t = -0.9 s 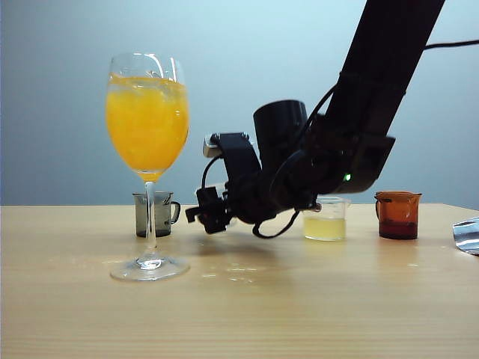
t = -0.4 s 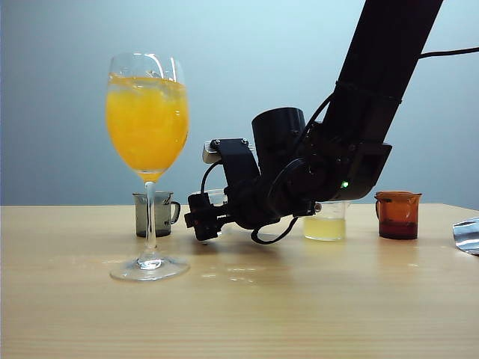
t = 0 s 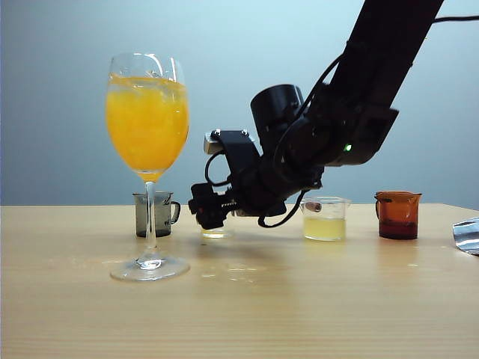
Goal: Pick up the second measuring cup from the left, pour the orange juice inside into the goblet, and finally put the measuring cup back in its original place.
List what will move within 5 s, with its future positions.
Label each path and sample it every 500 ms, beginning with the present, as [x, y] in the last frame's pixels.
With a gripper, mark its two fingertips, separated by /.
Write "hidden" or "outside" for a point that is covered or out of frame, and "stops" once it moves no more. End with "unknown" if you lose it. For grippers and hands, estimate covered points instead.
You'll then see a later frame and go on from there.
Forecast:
robot's right gripper: [198, 220]/[237, 214] [205, 227]/[245, 222] [234, 207]/[236, 207] [250, 162]/[251, 162] outside outside outside outside stops

